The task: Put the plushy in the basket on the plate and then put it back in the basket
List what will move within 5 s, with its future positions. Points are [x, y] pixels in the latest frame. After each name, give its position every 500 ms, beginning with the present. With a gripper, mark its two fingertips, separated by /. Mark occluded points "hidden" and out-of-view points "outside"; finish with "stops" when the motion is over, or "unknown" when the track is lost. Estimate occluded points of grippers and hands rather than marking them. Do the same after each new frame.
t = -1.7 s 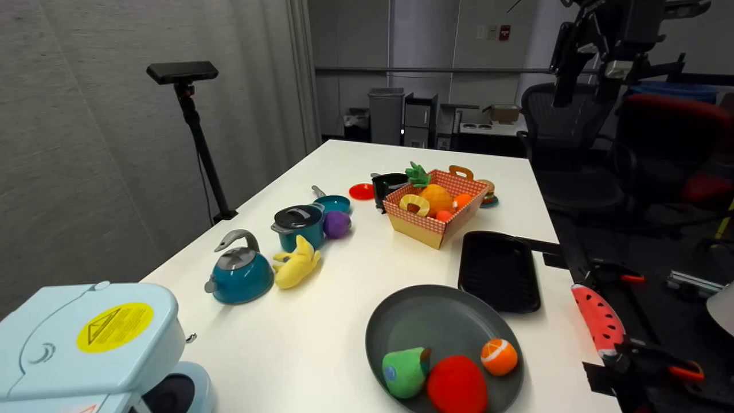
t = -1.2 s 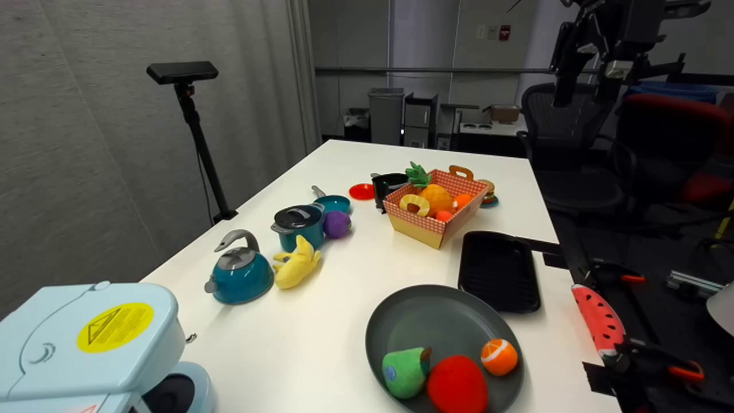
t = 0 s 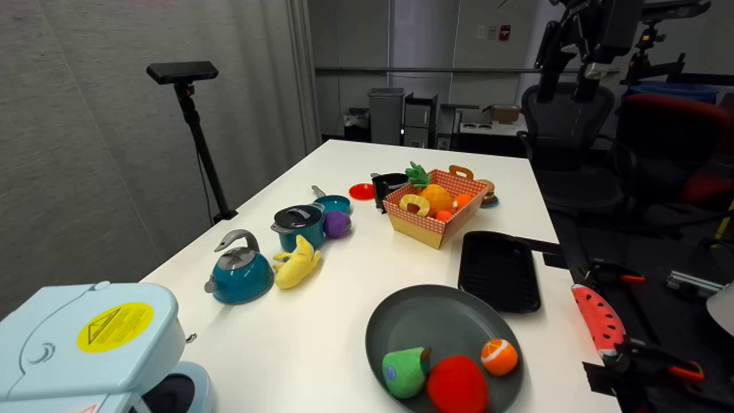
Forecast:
gripper: [543, 103]/[578, 102] [514, 96]/[538, 101] [500, 79]/[512, 83] [479, 76]/[478, 80] [459, 96]/[452, 104] [448, 112]/[440, 122] [444, 130]/[437, 142] [441, 143]/[434, 156] [437, 156]/[432, 172] [434, 169]/[429, 185] [431, 180]/[426, 196]

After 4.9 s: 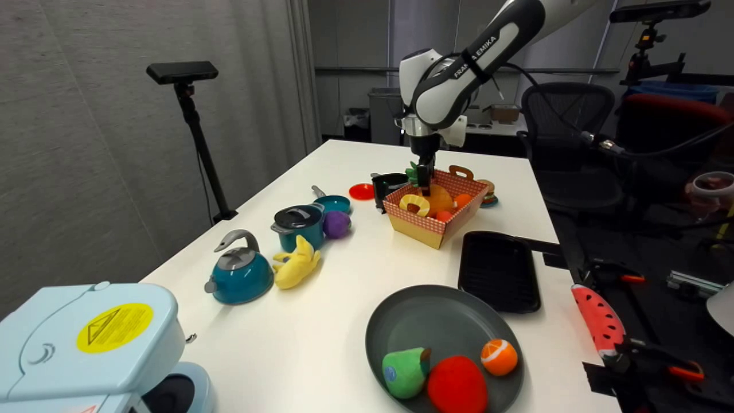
pineapple plush toy: [431, 193] [430, 193] [425, 186] [417, 177] [419, 193] [420, 194] [421, 196] [433, 202] [464, 235] [478, 254] [474, 266]
red checkered basket: [436, 210] [436, 210] [435, 210] [434, 210] [434, 210] [432, 216] [430, 223] stops
yellow pineapple ring toy: [414, 206] [414, 206] [414, 206] [414, 206] [413, 206] [415, 217] [417, 227] stops
gripper: [431, 178]/[427, 194] [428, 184]/[424, 196] [421, 179]/[419, 183] [412, 167]/[410, 170] [409, 187]/[410, 191] [410, 202]/[413, 206] [410, 193]/[414, 197] [422, 195]/[429, 200] [452, 230]/[461, 235] [463, 248]/[474, 252] [455, 261]/[466, 265]

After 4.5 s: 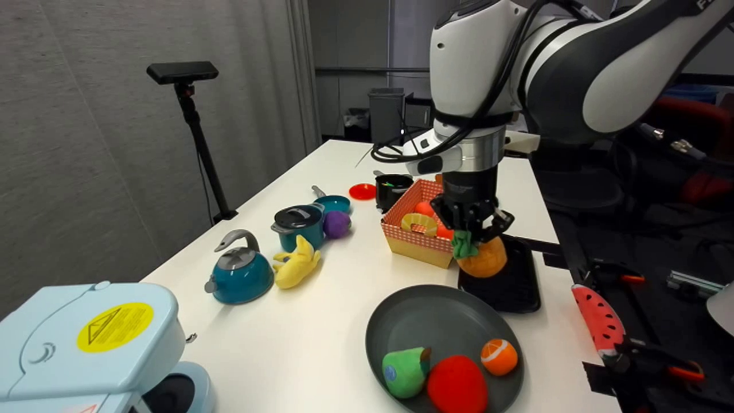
pineapple plush toy: [478, 254] [474, 265] [470, 277] [467, 287] [470, 287] [471, 291] [462, 304] [458, 315] stops
gripper: [464, 247]/[474, 251] [455, 260]/[466, 264] [453, 274]/[463, 278] [449, 281]/[467, 288] [436, 276]/[477, 290] [433, 275]/[480, 291] [422, 272]/[472, 289] [415, 268]/[466, 286] [415, 256]/[464, 274] [423, 256]/[468, 272] [436, 275]/[482, 289]

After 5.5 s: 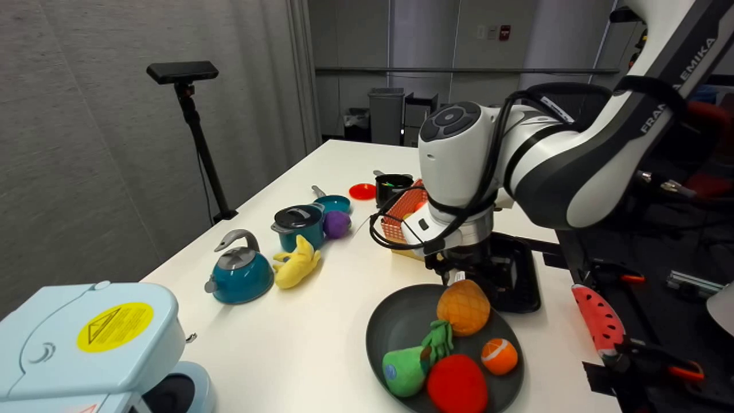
pineapple plush toy: [458, 315] [458, 315] [458, 316] [459, 318] [458, 318] [447, 304] [434, 252] [432, 179] [432, 135] [424, 118] [414, 145]
gripper: [448, 280]/[493, 293] [452, 282]/[494, 294] [449, 285]/[496, 298] [442, 293]/[491, 306] [449, 299]/[480, 307] [446, 290]/[461, 295] [437, 240]/[450, 246] [440, 168]/[452, 174] [443, 129]/[451, 134] [433, 114]/[438, 118] [421, 108]/[428, 117]

